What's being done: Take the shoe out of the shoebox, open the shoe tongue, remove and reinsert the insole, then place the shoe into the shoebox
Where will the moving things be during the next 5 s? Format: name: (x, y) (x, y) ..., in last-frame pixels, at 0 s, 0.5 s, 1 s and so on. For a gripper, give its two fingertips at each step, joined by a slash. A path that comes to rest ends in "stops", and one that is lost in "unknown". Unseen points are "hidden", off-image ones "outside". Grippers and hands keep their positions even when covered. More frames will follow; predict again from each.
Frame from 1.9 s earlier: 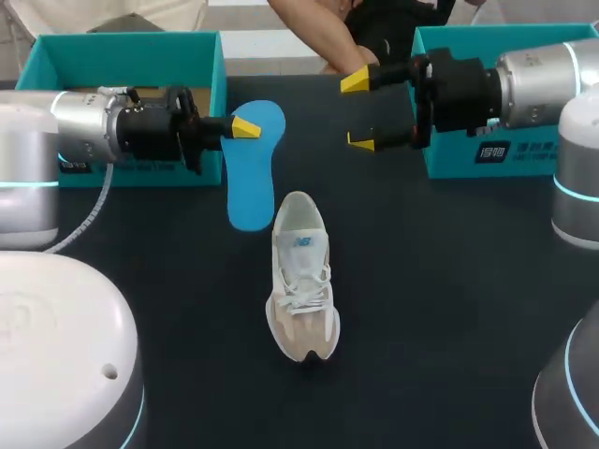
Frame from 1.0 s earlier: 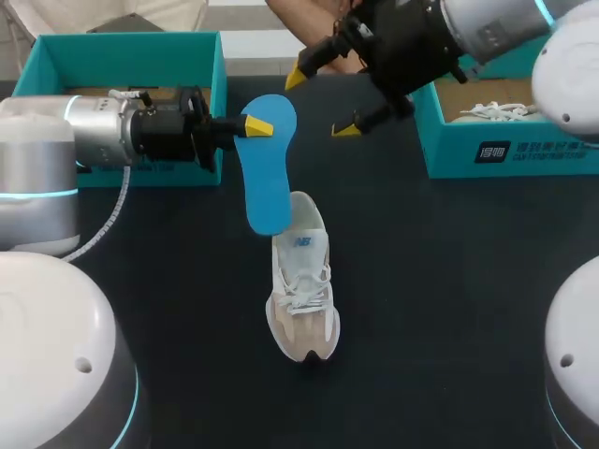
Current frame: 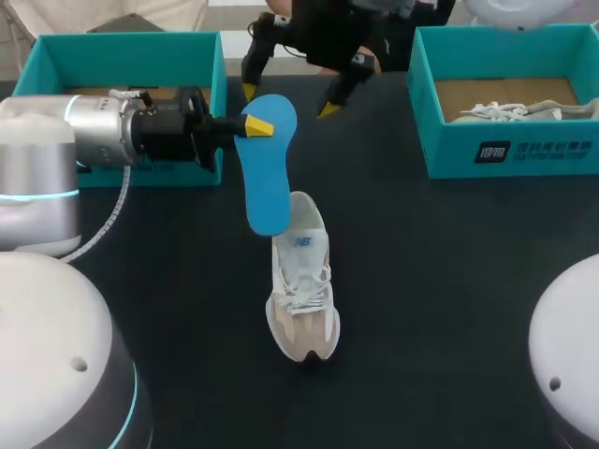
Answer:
blue and black insole: (267, 162) (267, 162) (267, 162) (267, 162) (267, 162) (267, 162) (267, 162) (267, 162) (267, 162) (267, 162) (263, 144)
robot's right gripper: (251, 102)/(313, 116) (238, 112)/(302, 113) (233, 116)/(298, 114) (234, 115)/(299, 110) (238, 110)/(302, 117) (260, 117)/(317, 137) (271, 115)/(316, 148) (303, 118)/(335, 152) (320, 110)/(332, 147) (325, 122)/(332, 159) (326, 120)/(334, 157)

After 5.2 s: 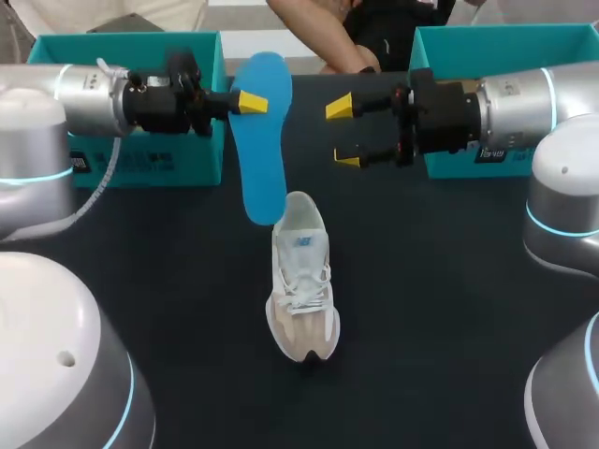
blue and black insole: (261, 133) (256, 109) (253, 92) (253, 82) (252, 82) (251, 92) (259, 98) (269, 108) (275, 113) (287, 116) (293, 118)
robot's left gripper: (267, 112)/(266, 110) (259, 95)/(259, 95) (260, 93)/(259, 94) (261, 82)/(261, 85) (261, 88)/(261, 92) (260, 99)/(261, 103) (261, 100)/(262, 103) (274, 123)/(274, 125) (278, 126)/(278, 128) (292, 127)/(293, 129) (300, 130)/(300, 131)
robot's right gripper: (326, 120)/(334, 157) (326, 119)/(334, 157) (325, 119)/(333, 157) (326, 119)/(333, 157) (326, 120)/(334, 157) (326, 120)/(334, 157) (326, 119)/(334, 157) (316, 123)/(323, 159) (297, 134)/(304, 165) (290, 146)/(292, 155) (286, 150)/(287, 153)

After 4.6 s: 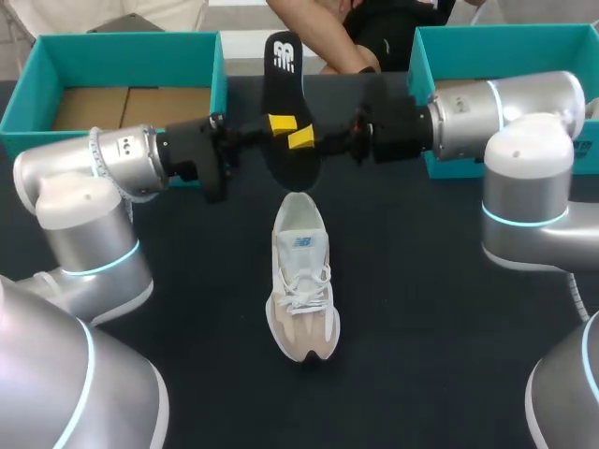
blue and black insole: (289, 116) (294, 119) (295, 120) (301, 119) (306, 114) (306, 113) (306, 114) (305, 123) (299, 133) (296, 145) (293, 158)
robot's left gripper: (296, 128)/(296, 130) (300, 131)/(300, 133) (300, 131)/(300, 133) (265, 107)/(272, 141) (237, 131)/(243, 182) (226, 156)/(221, 207) (226, 167)/(219, 218) (239, 185)/(228, 236) (253, 205)/(245, 252) (262, 199)/(256, 246) (266, 201)/(260, 248)
robot's right gripper: (288, 148)/(290, 154) (287, 150)/(287, 153) (287, 150)/(287, 151) (293, 148)/(294, 149) (300, 152)/(300, 152) (299, 149)/(299, 150) (300, 152)/(300, 152) (299, 171)/(299, 170) (294, 172)/(294, 172) (287, 190)/(287, 189) (285, 200)/(284, 199)

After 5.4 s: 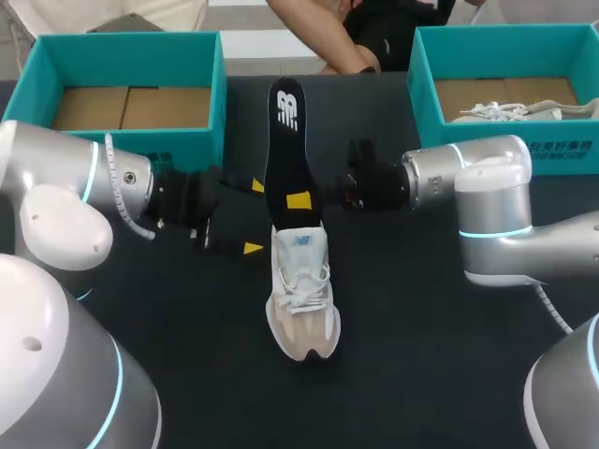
blue and black insole: (291, 168) (294, 191) (294, 201) (295, 201) (296, 198) (298, 211) (299, 224) (301, 231) (300, 249) (300, 254) (301, 264)
robot's right gripper: (287, 205)/(286, 205) (290, 228)/(289, 228) (289, 241)/(289, 241) (289, 239)/(289, 236) (289, 222)/(289, 218) (291, 222)/(291, 222) (291, 249)/(291, 248) (291, 223)/(291, 221) (290, 248)/(291, 247) (288, 239)/(289, 237) (294, 241)/(294, 241)

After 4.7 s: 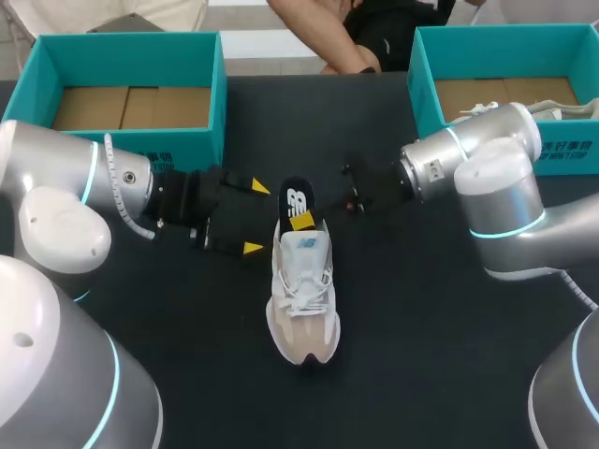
blue and black insole: (300, 254) (301, 270) (301, 270) (302, 274) stops
robot's left gripper: (266, 201)/(260, 248) (266, 201)/(260, 248) (266, 201)/(260, 248) (266, 201)/(260, 248) (266, 201)/(260, 248) (266, 201)/(260, 248) (266, 201)/(260, 248) (239, 175)/(229, 222) (215, 152)/(203, 201) (200, 148)/(189, 197) (200, 148)/(189, 196)
robot's right gripper: (292, 229)/(292, 228) (293, 252)/(294, 252) (289, 243)/(292, 242) (293, 242)/(294, 242) (289, 239)/(291, 237) (287, 200)/(290, 195) (308, 177)/(312, 177) (311, 190)/(311, 190) (313, 213)/(313, 213) (308, 213)/(308, 213) (307, 218)/(307, 218)

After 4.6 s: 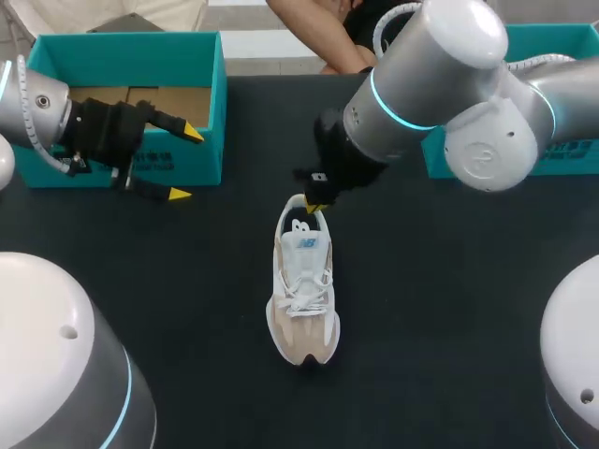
robot's right gripper: (308, 213)/(308, 213) (302, 222)/(302, 222) (297, 239)/(297, 239) (308, 248)/(308, 248) (301, 237)/(301, 237) (298, 248)/(298, 248) (299, 250)/(299, 250) (294, 261)/(314, 260) (276, 263)/(325, 261) (275, 248)/(326, 245) (284, 257)/(320, 255)

